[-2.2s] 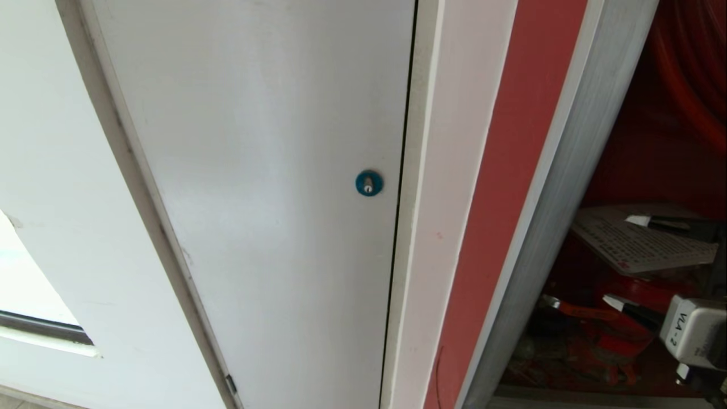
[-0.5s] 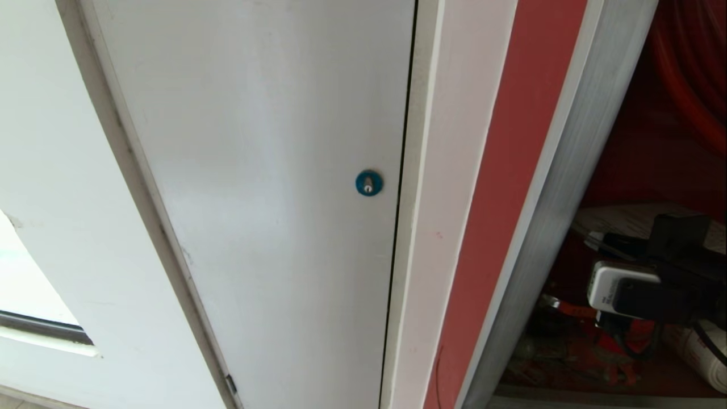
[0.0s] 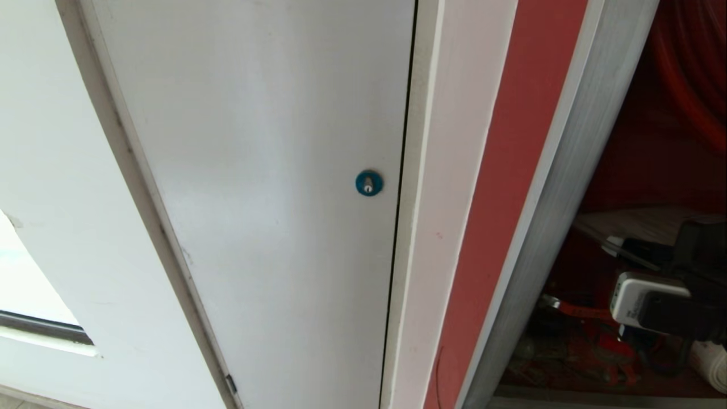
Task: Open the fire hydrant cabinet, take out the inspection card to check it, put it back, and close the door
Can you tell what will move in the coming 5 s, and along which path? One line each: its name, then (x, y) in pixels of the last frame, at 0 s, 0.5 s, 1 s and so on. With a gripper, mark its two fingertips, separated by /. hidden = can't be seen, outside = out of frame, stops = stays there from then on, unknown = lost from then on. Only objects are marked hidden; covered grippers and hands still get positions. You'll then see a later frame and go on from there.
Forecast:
inspection card in clear plastic sleeve: (657, 241) (676, 252) (696, 255) (711, 250) (725, 241) hidden hidden hidden hidden hidden (724, 346)
right gripper: (608, 237)/(602, 245) (640, 253)/(634, 261) (675, 255)/(669, 264) (693, 254)/(686, 264) outside outside outside outside outside outside outside

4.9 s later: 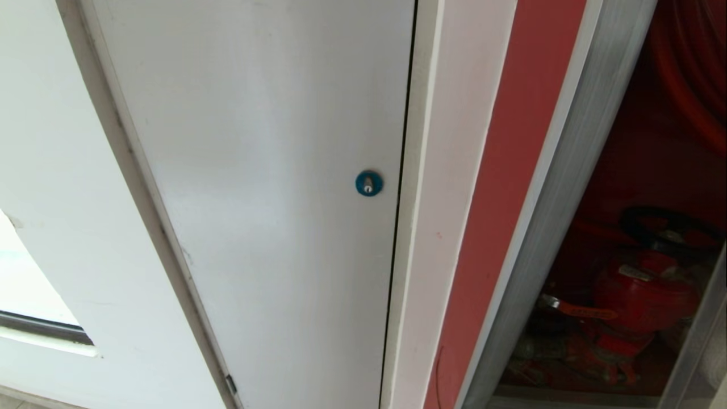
inspection card in clear plastic sleeve: (725, 369) (714, 288) (608, 256) (523, 259) (487, 252) (476, 260) (472, 267) (473, 268) (483, 248) (492, 221) (498, 200)
right gripper: outside outside (652, 56)/(659, 64) (548, 70)/(554, 77) (511, 53)/(518, 58) (503, 42)/(511, 48) (497, 55)/(504, 61) (498, 55)/(505, 61) (504, 39)/(512, 44) outside outside

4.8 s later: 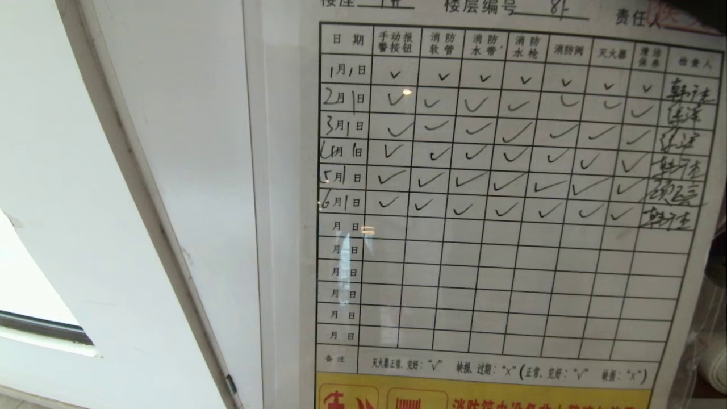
inspection card in clear plastic sleeve: (498, 204) (495, 198) (496, 222) (533, 281) (596, 332) (648, 339) (691, 312) (715, 251) (726, 131) hidden hidden
right gripper: outside outside outside (570, 71)/(578, 77) (632, 138)/(641, 145) outside outside outside outside outside outside

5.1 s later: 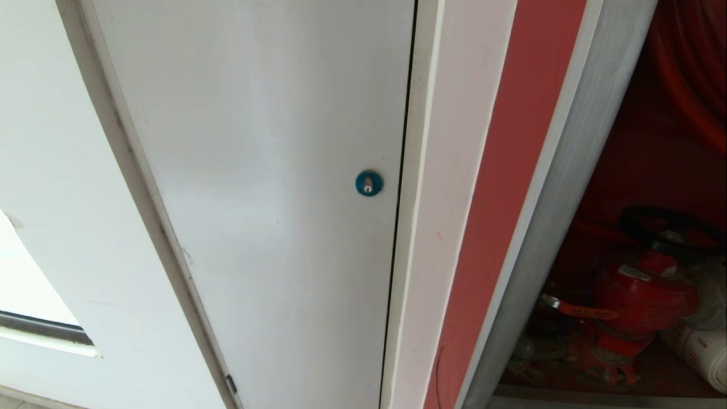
right gripper: outside outside outside (699, 216)/(695, 225) (668, 219)/(665, 228) (647, 222)/(644, 231) (642, 224)/(639, 233) (644, 225)/(640, 234) (643, 223)/(640, 232) (634, 221)/(631, 230) (626, 218)/(621, 229)

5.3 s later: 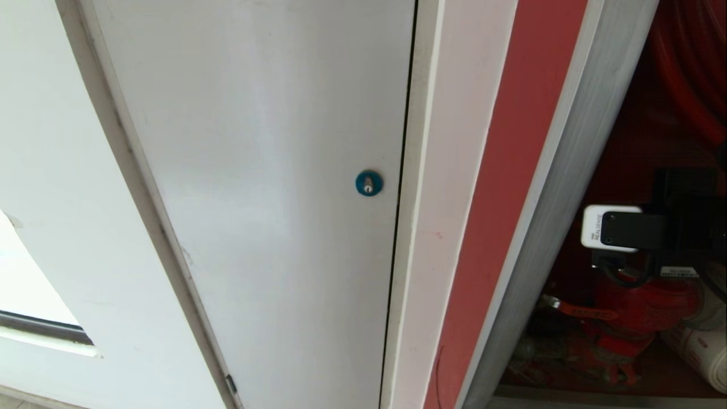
right gripper: (621, 217)/(616, 231) (612, 190)/(594, 257) (621, 193)/(603, 278) (643, 204)/(628, 291) outside outside outside outside outside outside outside

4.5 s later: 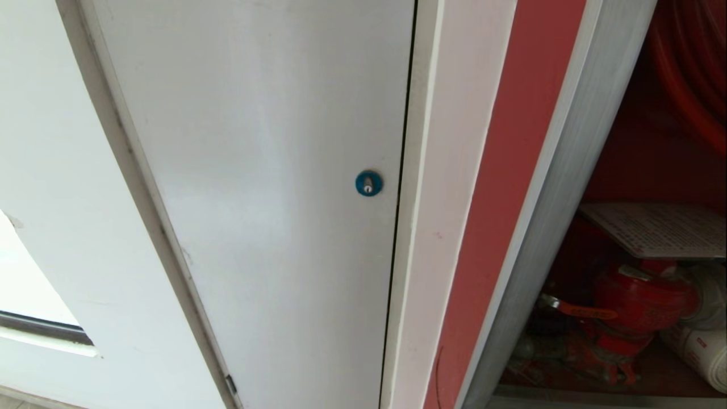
inspection card in clear plastic sleeve: (663, 229) (663, 229) (663, 229) (663, 229) (663, 229) (663, 229) (663, 229) (663, 229) (657, 225) (626, 204) (585, 179)

